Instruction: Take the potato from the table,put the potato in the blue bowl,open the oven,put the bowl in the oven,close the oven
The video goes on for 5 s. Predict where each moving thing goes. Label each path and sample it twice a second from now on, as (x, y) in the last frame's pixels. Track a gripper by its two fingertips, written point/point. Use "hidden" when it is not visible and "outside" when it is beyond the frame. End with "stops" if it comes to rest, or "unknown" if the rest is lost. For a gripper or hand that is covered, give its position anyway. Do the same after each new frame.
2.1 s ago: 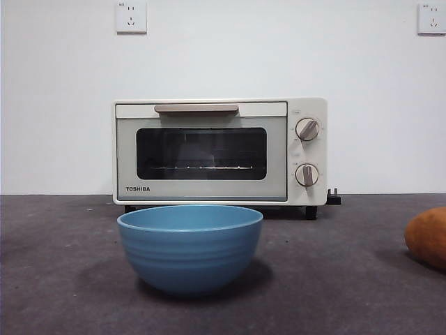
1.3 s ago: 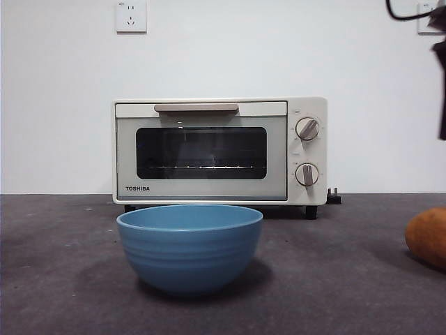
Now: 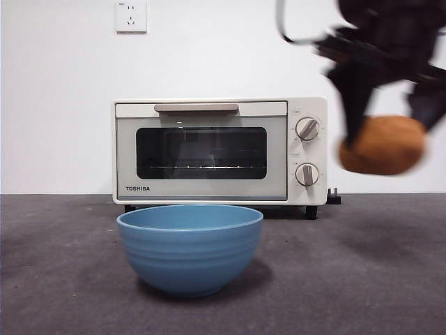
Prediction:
orange-brown potato: (383, 145) (205, 139) (197, 208) (194, 239) stops
oven door with glass window: (201, 151) (201, 151) (201, 151) (201, 151) (201, 151) (201, 151) (201, 151) (199, 152) (199, 153) (196, 159) (193, 171)
left gripper: outside outside outside outside (63, 55)/(66, 52) (163, 79)/(167, 75) (180, 104)/(185, 102) (178, 108)/(183, 106) (178, 111)/(183, 109) (164, 129)/(169, 126) (144, 159)/(149, 156)
right gripper: (349, 147)/(420, 135) (168, 139)/(244, 141) (161, 215)/(236, 209) (142, 184)/(233, 203) (281, 40)/(301, 47) outside outside outside outside outside outside

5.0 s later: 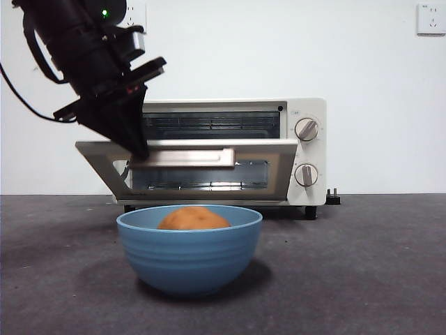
orange-brown potato: (194, 240) (194, 240) (194, 240) (194, 240) (194, 240) (195, 240) (196, 240) (190, 196) (184, 133) (200, 135) (211, 147)
blue bowl: (190, 248) (190, 248) (190, 248) (190, 248) (190, 248) (190, 248) (192, 248) (184, 205) (183, 138) (198, 139) (209, 151)
oven door with glass window: (193, 172) (190, 194) (190, 204) stops
left gripper: (143, 160)/(148, 157) (134, 195)/(139, 192) (123, 182)/(128, 179) (42, 91)/(50, 88) outside outside outside outside outside outside outside
right gripper: outside outside outside outside (279, 169)/(300, 179) (270, 195)/(293, 202) (257, 233)/(284, 237) (242, 192)/(250, 196) (230, 137)/(232, 143) (235, 140)/(237, 145) (239, 150)/(242, 156)

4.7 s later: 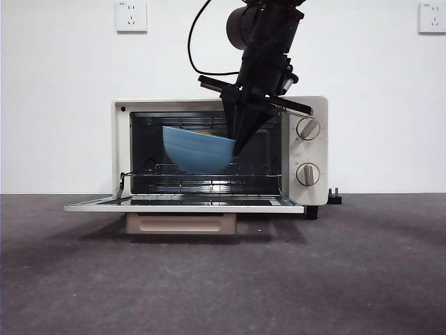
orange-brown potato: (200, 147) (220, 148) hidden hidden hidden hidden hidden hidden hidden hidden hidden
blue bowl: (199, 151) (218, 151) stops
left gripper: outside outside outside outside outside outside (31, 73)/(40, 69) (56, 134)/(62, 130) (56, 203)/(63, 199) (62, 225)/(67, 221) (65, 223)/(70, 219)
right gripper: (233, 151)/(235, 156) (245, 149)/(248, 155) (243, 147)/(253, 156) (241, 134)/(260, 143) (236, 99)/(257, 109) outside outside outside outside outside outside

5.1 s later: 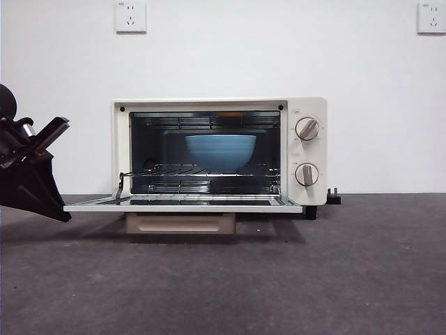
blue bowl: (221, 153) (223, 146) (224, 143) (227, 147) stops
oven door with glass window: (190, 204) (193, 188) (199, 159) (202, 153) stops
left gripper: (66, 222)/(71, 218) (85, 210)/(89, 206) (114, 155)/(117, 152) (124, 120)/(127, 117) (86, 48)/(89, 44) outside outside outside outside outside outside

